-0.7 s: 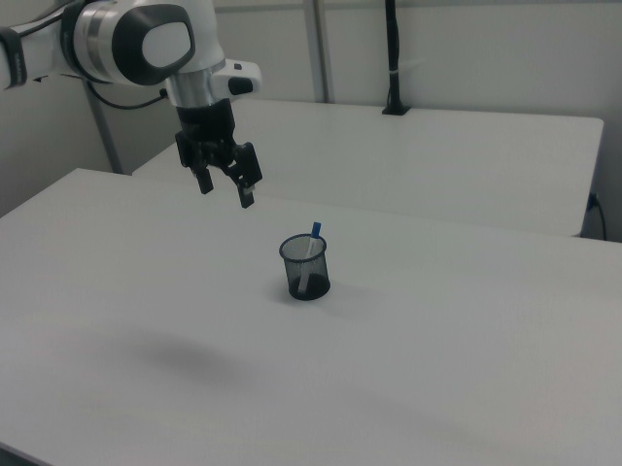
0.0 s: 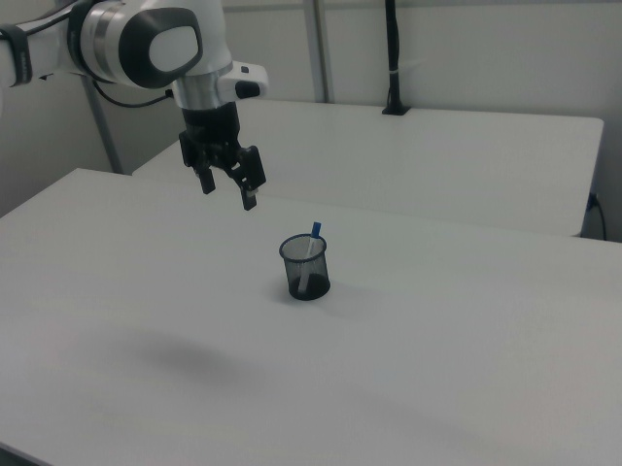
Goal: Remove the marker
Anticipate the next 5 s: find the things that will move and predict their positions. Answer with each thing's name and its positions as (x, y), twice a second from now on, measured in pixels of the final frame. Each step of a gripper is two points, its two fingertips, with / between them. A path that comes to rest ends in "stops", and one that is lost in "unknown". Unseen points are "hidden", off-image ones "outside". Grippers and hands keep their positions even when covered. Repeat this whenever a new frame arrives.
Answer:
blue and white marker: (309, 259) (309, 259) (309, 259) (309, 259) (309, 259) (309, 259) (309, 255) (310, 235) (311, 215) (290, 221) (260, 239)
gripper: (251, 207)/(213, 192) (251, 207)/(213, 192) (259, 207)/(222, 193) (299, 190)/(263, 178) (324, 221)/(295, 210) (326, 222)/(300, 212) (328, 227)/(312, 222) (325, 225)/(319, 223) (326, 198)/(320, 196) (312, 127)/(306, 126) (242, 170)/(236, 169)

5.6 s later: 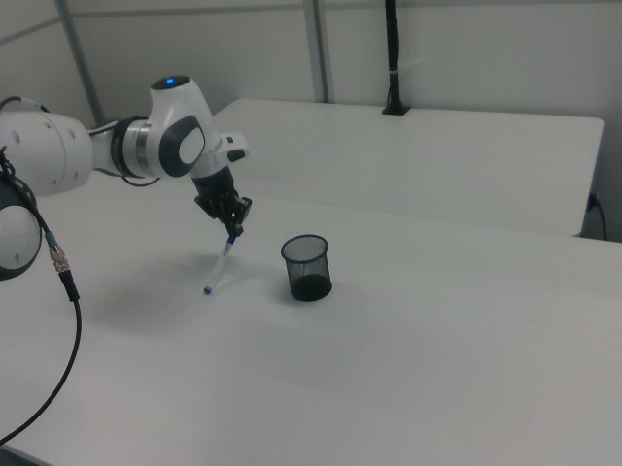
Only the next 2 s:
blue and white marker: (221, 262) (223, 272) (224, 278) stops
gripper: (240, 232)/(235, 231) (243, 246)/(231, 244) (246, 235)/(229, 232) (220, 191)/(184, 183) (217, 211)/(176, 203)

